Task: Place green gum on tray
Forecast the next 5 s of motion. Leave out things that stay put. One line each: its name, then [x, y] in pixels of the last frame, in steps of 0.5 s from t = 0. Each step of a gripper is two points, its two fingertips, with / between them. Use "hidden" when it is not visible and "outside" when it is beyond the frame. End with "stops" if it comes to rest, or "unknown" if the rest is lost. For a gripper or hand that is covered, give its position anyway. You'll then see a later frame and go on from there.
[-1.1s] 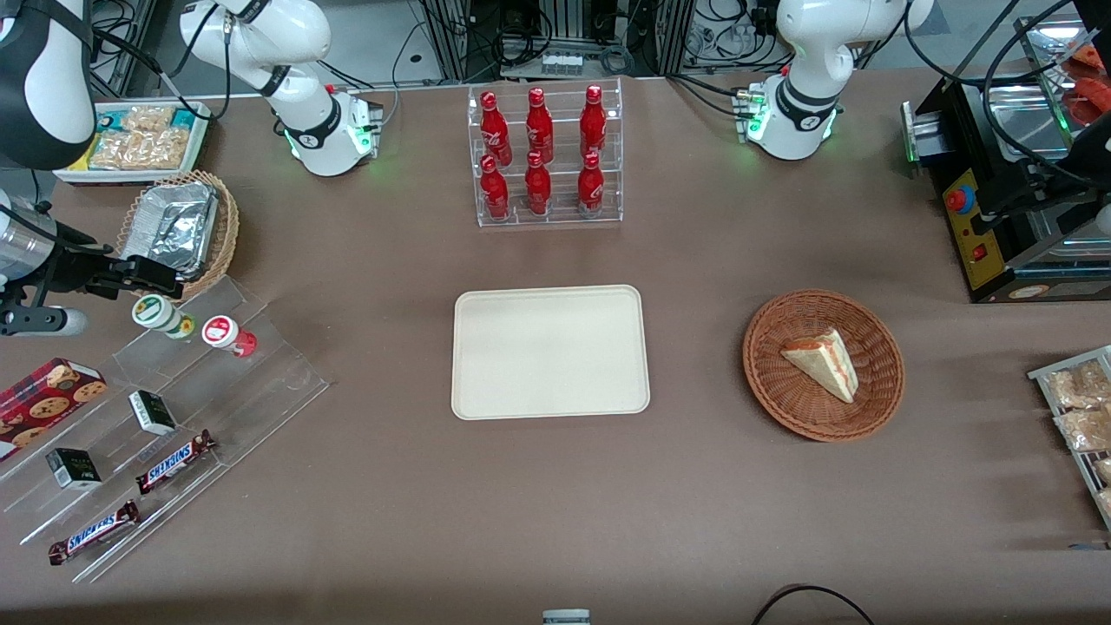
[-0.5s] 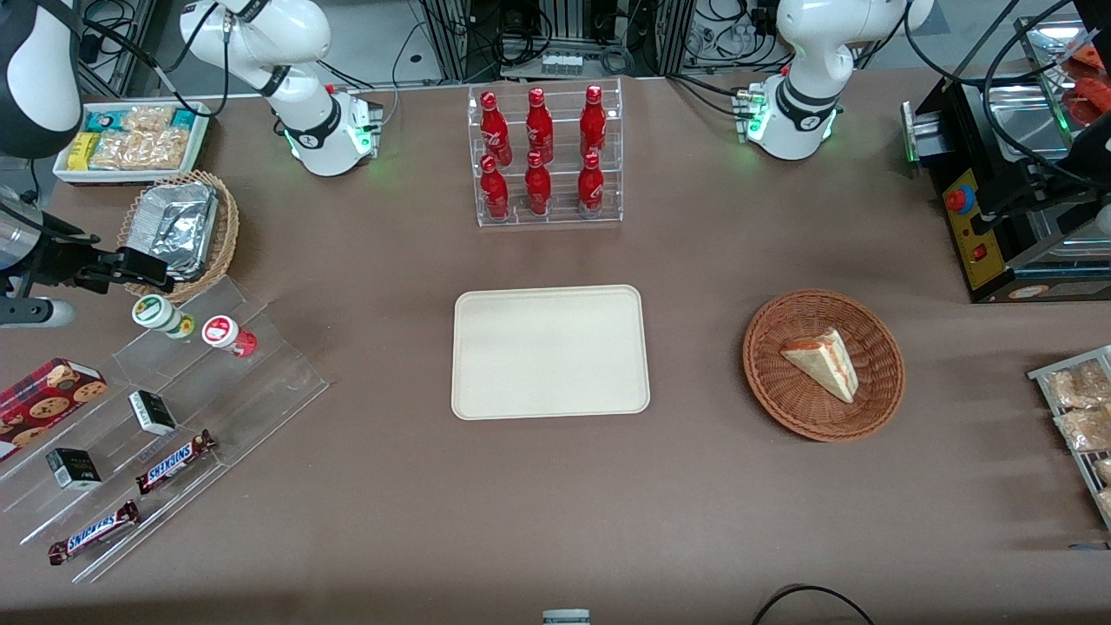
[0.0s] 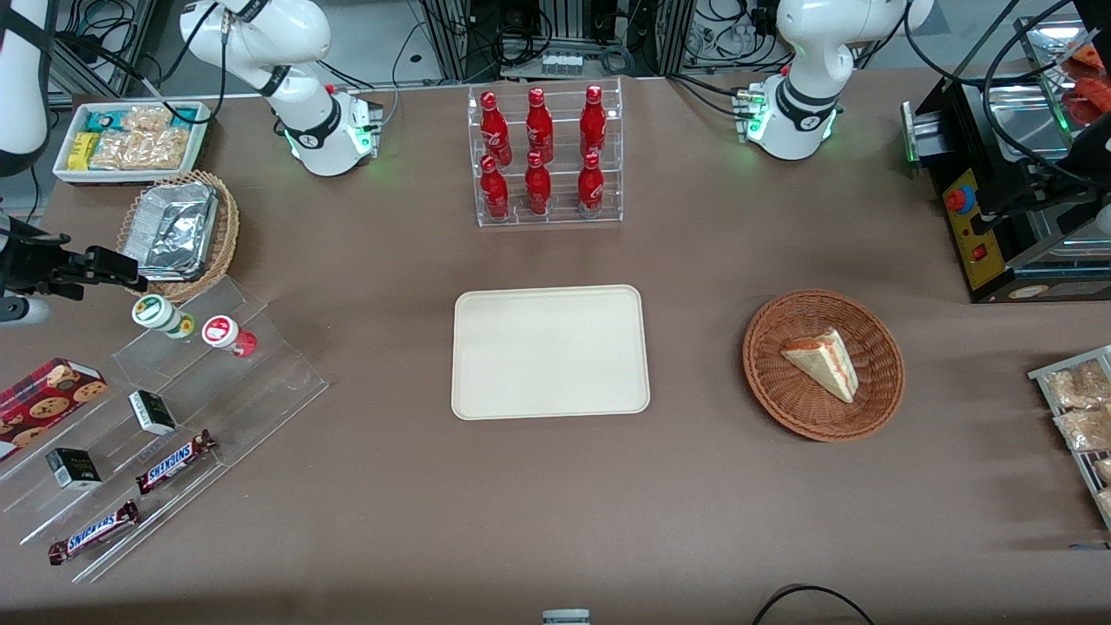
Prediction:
green-lidded gum bottle: [161, 316] [161, 316] [161, 316] [161, 316] [161, 316] [159, 316] [153, 318] [224, 309] [303, 300] [372, 292] hidden
gripper: [87, 294]/[145, 286] [98, 302]/[154, 281] [110, 314]/[162, 289] [122, 319]/[172, 293] [127, 325]/[177, 299] [143, 325]/[175, 307] [137, 326]/[167, 308] [139, 309]/[173, 289] [240, 301]/[273, 284] [363, 294]/[397, 283] [476, 311]/[507, 307]

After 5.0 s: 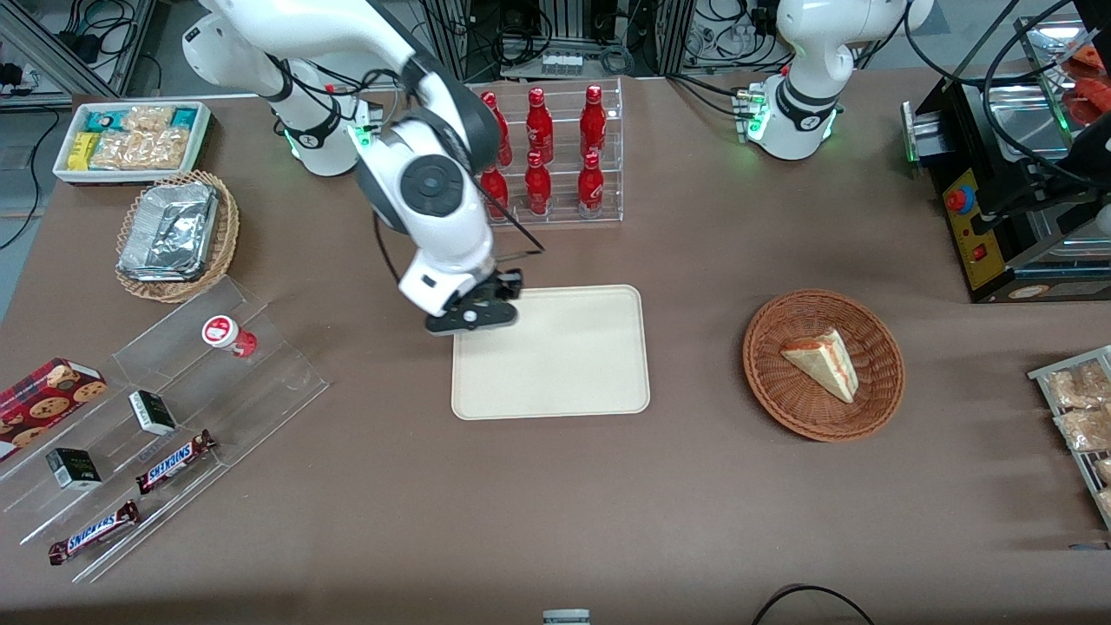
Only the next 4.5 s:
gripper: [469, 309]/[501, 305] [520, 328]/[549, 326] [534, 327]/[562, 324] [534, 328]/[562, 325] [522, 331]/[568, 327] [457, 303]/[510, 304] [303, 275]/[362, 275] [174, 274]/[233, 270] [125, 276]/[185, 273] [108, 284]/[170, 281]

